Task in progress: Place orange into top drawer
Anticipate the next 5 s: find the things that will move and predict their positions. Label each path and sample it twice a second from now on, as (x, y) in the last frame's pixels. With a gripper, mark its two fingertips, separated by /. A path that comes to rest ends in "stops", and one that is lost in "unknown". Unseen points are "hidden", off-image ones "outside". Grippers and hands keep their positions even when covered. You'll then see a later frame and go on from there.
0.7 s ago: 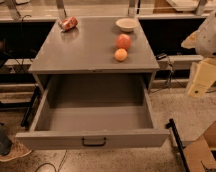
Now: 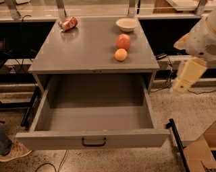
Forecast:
orange: (121, 55) (121, 55) (121, 55) (121, 55) (121, 55) (121, 55) (121, 55) (121, 55) (118, 56) stops
robot gripper with yellow fingers: (175, 93)/(174, 46) (162, 86)/(167, 45) (149, 80)/(160, 45) (137, 74)/(154, 44) (129, 70)/(151, 45) (120, 65)/(145, 46) (113, 62)/(137, 48) (107, 61)/(129, 48) (107, 59)/(121, 50) (108, 58)/(116, 51) (110, 59)/(116, 52)

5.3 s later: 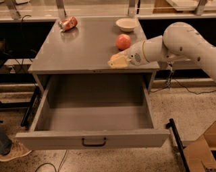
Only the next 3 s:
orange: (116, 60) (116, 65) (114, 81) (110, 89) (106, 97) (102, 103) (99, 103)
robot gripper with yellow fingers: (109, 64)/(115, 56) (108, 69)/(115, 61) (107, 86)/(113, 77) (103, 94)/(110, 85) (99, 101)/(106, 93) (95, 107)/(102, 98) (92, 108)/(99, 97)

